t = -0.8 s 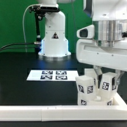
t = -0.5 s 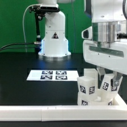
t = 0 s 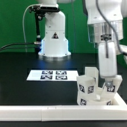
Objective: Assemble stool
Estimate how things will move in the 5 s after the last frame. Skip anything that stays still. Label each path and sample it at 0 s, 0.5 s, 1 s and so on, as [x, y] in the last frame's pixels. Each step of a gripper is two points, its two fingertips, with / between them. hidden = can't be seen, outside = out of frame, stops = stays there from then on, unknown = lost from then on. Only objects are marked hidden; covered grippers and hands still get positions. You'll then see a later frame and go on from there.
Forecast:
white stool leg: [111, 88] [110, 88] [110, 88] [110, 88] [110, 88] [110, 88] [110, 88] [110, 88] [107, 87] [105, 86] [102, 86]
white stool leg: [87, 88] [86, 88] [86, 89] [86, 89] [86, 89] [86, 89] [86, 89] [86, 89] [84, 85] [83, 81] [81, 78]
white stool leg: [92, 79] [91, 80] [91, 80] [91, 80] [91, 80] [91, 80] [91, 80] [91, 80] [95, 79] [99, 79] [102, 78]
round white stool seat: [95, 99] [95, 100] [95, 100] [95, 100] [95, 100] [95, 100] [95, 100] [95, 100] [94, 98] [93, 96] [93, 95]
gripper: [109, 82]/[110, 86] [109, 80]/[110, 87] [105, 76]/[120, 81] [102, 76]/[126, 76] [100, 78]/[124, 76] [101, 77]/[118, 73] [106, 77]/[114, 72] [111, 88]/[112, 80] [110, 86]/[111, 82] [105, 85]/[111, 82] [96, 82]/[108, 83]

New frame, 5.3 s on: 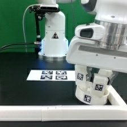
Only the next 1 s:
white stool leg: [99, 86] [91, 87] [89, 88]
white stool leg: [82, 76] [86, 77] [81, 79]
white stool leg: [104, 79] [108, 84] [105, 83]
round white stool seat: [92, 94] [92, 95] [91, 97]
gripper: [94, 82]/[106, 84] [87, 82]/[97, 86] [82, 79]/[99, 85]

